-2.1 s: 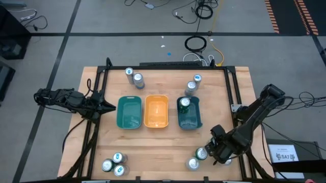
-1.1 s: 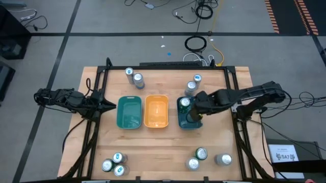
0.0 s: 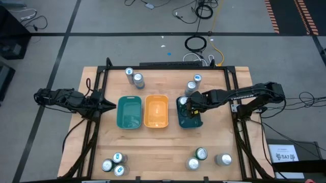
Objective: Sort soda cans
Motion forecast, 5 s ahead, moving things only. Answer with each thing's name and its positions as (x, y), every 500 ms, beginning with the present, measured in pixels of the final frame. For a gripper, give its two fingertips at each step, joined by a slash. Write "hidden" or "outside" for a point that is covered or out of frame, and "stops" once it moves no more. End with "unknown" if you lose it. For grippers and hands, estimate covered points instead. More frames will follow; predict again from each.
green soda can: (201, 154) (201, 154) (201, 154) (201, 154) hidden hidden hidden hidden hidden hidden (188, 118)
robot's right gripper: (190, 112)/(199, 107) (191, 111)/(201, 106) (200, 125)/(212, 122) (197, 145)/(210, 147) (194, 150)/(207, 151) (194, 151)/(208, 152) (194, 150)/(208, 150) (194, 153)/(207, 154) (195, 154)/(206, 154) (191, 131)/(201, 131) (186, 116)/(196, 114)

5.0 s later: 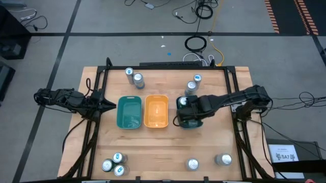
robot's left gripper: (117, 106)/(117, 107) (117, 105)/(117, 107) (117, 105)/(117, 107) (117, 105)/(117, 107) (117, 105)/(117, 107) (117, 105)/(117, 107) (117, 103)/(117, 106) (117, 99)/(117, 109) (117, 98)/(118, 108) (117, 93)/(122, 101) (113, 92)/(121, 98)
robot's right gripper: (186, 116)/(196, 114) (182, 116)/(193, 114) (180, 116)/(192, 114) (186, 114)/(198, 112) (192, 123)/(205, 121) (194, 128)/(207, 128) (192, 134)/(205, 133) (190, 136)/(202, 135) (189, 136)/(202, 135) (190, 135)/(202, 133) (192, 134)/(205, 131)

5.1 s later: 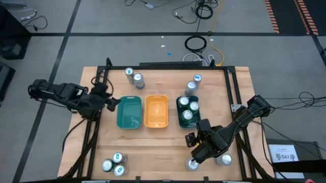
robot's left gripper: (113, 95)/(122, 101) (114, 103)/(124, 108) (117, 103)/(126, 108) (117, 103)/(126, 108) (116, 102)/(126, 108) (115, 93)/(125, 98) (121, 73)/(131, 77) (124, 70)/(133, 74) (125, 69)/(134, 73) (125, 70)/(133, 74) (124, 71)/(130, 74)
robot's right gripper: (193, 134)/(205, 131) (195, 136)/(206, 131) (202, 123)/(212, 120) (201, 119)/(208, 118) (201, 119)/(208, 118) (201, 118)/(208, 117) (200, 114)/(207, 113) (200, 111)/(207, 111) stops

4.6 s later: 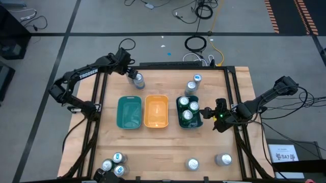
slim silver can with blue tab: (130, 76) (126, 79) (121, 82) (124, 93) (124, 100) (124, 104) stops
robot's left gripper: (125, 70)/(133, 74) (123, 71)/(129, 74) (114, 75)/(121, 77) (116, 86)/(123, 89) (117, 93)/(125, 97) (118, 98)/(126, 101) (119, 98)/(126, 100) (118, 97)/(127, 101) (120, 100)/(128, 104) (111, 95)/(121, 100) (111, 88)/(119, 95)
robot's right gripper: (199, 110)/(207, 111) (199, 110)/(207, 111) (199, 111)/(207, 111) (196, 113)/(203, 113) (193, 121)/(200, 121) (193, 125)/(200, 125) (193, 125)/(200, 125) (193, 125)/(200, 125) (193, 126)/(200, 125) (192, 125)/(199, 126) (182, 103)/(190, 100)

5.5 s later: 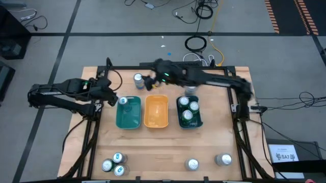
silver and blue soda can: (139, 81) (139, 81) (139, 81) (139, 81) (140, 81) hidden (154, 101) (154, 102) (155, 104) stops
robot's right gripper: (141, 76)/(150, 69) (135, 79)/(142, 72) (134, 81)/(140, 73) (134, 82)/(140, 74) (136, 81)/(141, 75) (148, 84)/(155, 77) (151, 102)/(158, 95) (149, 103)/(156, 97) (149, 105)/(157, 98) (149, 104)/(157, 96) (161, 97)/(170, 89)

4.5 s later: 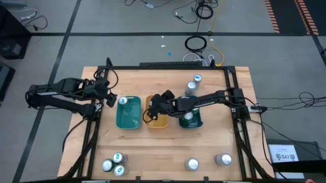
slim silver can with blue tab: (120, 158) (120, 158) (120, 158) (120, 158) hidden hidden hidden hidden hidden (125, 124) (128, 114)
robot's left gripper: (109, 89)/(117, 95) (110, 91)/(118, 96) (123, 113)/(132, 116) (125, 138)/(135, 142) (119, 146)/(129, 150) (118, 152)/(128, 157) (115, 155)/(125, 161) (114, 156)/(123, 162) (114, 150)/(122, 154) (118, 126)/(126, 130) (125, 108)/(132, 112)
robot's right gripper: (149, 104)/(157, 96) (161, 97)/(170, 89) (202, 112)/(210, 104) (215, 132)/(221, 125) (218, 139)/(223, 131) (219, 142)/(225, 135) (219, 142)/(225, 135) (220, 142)/(225, 135) (220, 141)/(225, 134) (220, 138)/(226, 132) (219, 136)/(225, 130)

